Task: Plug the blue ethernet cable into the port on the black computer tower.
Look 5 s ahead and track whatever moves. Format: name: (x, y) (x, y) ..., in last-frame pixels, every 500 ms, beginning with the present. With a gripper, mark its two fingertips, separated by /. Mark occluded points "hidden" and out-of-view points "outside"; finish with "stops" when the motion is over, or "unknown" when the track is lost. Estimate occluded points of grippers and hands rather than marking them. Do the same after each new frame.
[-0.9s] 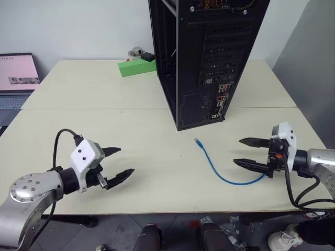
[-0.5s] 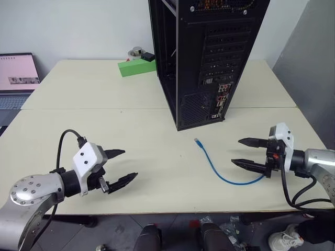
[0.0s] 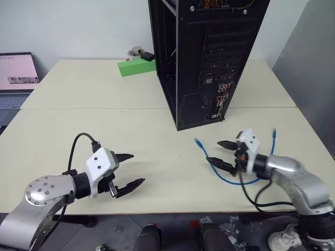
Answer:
blue ethernet cable: (241, 164) (241, 164) (240, 157) (231, 159) (227, 160) (226, 161) (226, 161) (226, 159) (227, 158) (229, 157) (248, 143)
left gripper: (134, 156)/(145, 179) (141, 157)/(152, 181) (147, 147)/(157, 168) (163, 150)/(168, 173) (169, 157)/(170, 169) (168, 162)/(169, 166) (172, 155)/(171, 161) (174, 149)/(172, 156) (175, 147)/(174, 156) (172, 143)/(173, 156) (181, 122)/(197, 138)
right gripper: (217, 143)/(206, 158) (209, 147)/(199, 156) (200, 146)/(198, 150) (189, 158)/(188, 161) (185, 163)/(184, 166) (184, 162)/(183, 166) (192, 145)/(190, 165) (181, 149)/(177, 162) (178, 150)/(175, 158) (183, 148)/(181, 151) (212, 119)/(210, 122)

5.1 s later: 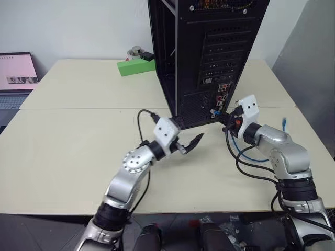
blue ethernet cable: (252, 140) (252, 136) (256, 136) (257, 136) (257, 135) (254, 134) (253, 133) (253, 132) (249, 130) (244, 128) (246, 129)
left gripper: (184, 118)/(204, 133) (193, 115)/(215, 130) (190, 113)/(213, 128) (187, 111)/(210, 125) (185, 111)/(208, 124) (184, 111)/(207, 124) (184, 111)/(207, 125) (184, 111)/(207, 125) (184, 111)/(207, 125) (185, 111)/(208, 125) (180, 112)/(203, 127)
right gripper: (218, 112)/(216, 115) (219, 107)/(218, 109) (225, 104)/(223, 107) (226, 103)/(225, 105) (227, 102)/(225, 105) (222, 102)/(221, 105) (222, 101)/(220, 104) (222, 100)/(221, 102) (218, 98)/(217, 101) (214, 96)/(213, 100) (221, 94)/(214, 101)

